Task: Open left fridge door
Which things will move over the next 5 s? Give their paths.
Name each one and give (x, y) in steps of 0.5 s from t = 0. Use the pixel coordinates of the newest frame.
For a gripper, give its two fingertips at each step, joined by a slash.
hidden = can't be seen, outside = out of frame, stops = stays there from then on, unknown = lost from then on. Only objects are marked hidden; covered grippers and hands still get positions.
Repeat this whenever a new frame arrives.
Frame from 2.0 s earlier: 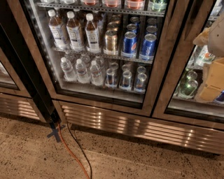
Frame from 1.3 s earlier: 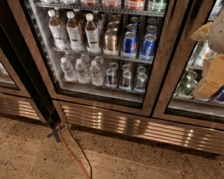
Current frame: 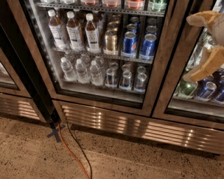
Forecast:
robot gripper: (187, 20)/(183, 78) (186, 17)/(177, 74) (187, 14)/(171, 68) (190, 11)/(169, 62) (196, 11)/(172, 59) (194, 11)/(172, 59) (181, 13)/(166, 54) (169, 14)/(157, 50) (169, 8)/(152, 53) (179, 13)/(157, 58) (188, 19)/(167, 62)

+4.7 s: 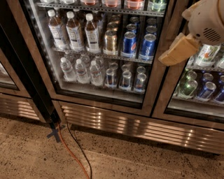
robot gripper: (182, 14)/(159, 59) (192, 22)/(171, 63) (195, 22)/(174, 65) (196, 18)/(174, 66) (196, 15)/(174, 67) (191, 13)/(168, 62) (186, 12)/(162, 57) (183, 10)/(157, 52) (181, 10)/(153, 47) (183, 11)/(152, 45) (186, 13)/(153, 45)

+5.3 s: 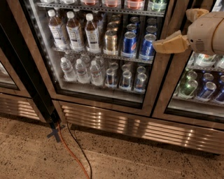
robot gripper: (186, 12)/(153, 44) (185, 9)/(151, 40) (186, 4)/(151, 35) (186, 4)/(153, 29) (185, 5)/(162, 20) (185, 6)/(166, 16) stops

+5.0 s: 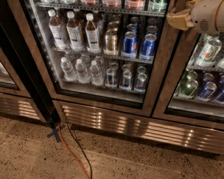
robot gripper: (185, 5)/(167, 15) (186, 5)/(167, 15) (186, 5)/(167, 15) (186, 6)/(167, 16) (185, 7)/(167, 18) (184, 9)/(164, 20) (183, 10)/(163, 22) (182, 10)/(162, 23) (176, 12)/(161, 26) (166, 20)/(164, 24) (169, 22)/(168, 26)

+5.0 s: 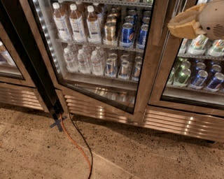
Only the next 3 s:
steel-framed glass fridge door: (99, 54) (98, 55) (98, 57) (95, 60) (92, 64) (67, 73) (31, 89)
robot gripper: (169, 22)/(168, 26) (185, 25)/(183, 29) (194, 18)/(193, 21) (178, 9)/(178, 12) (162, 0)/(162, 3) (160, 1)/(158, 5) (160, 1)/(158, 5)

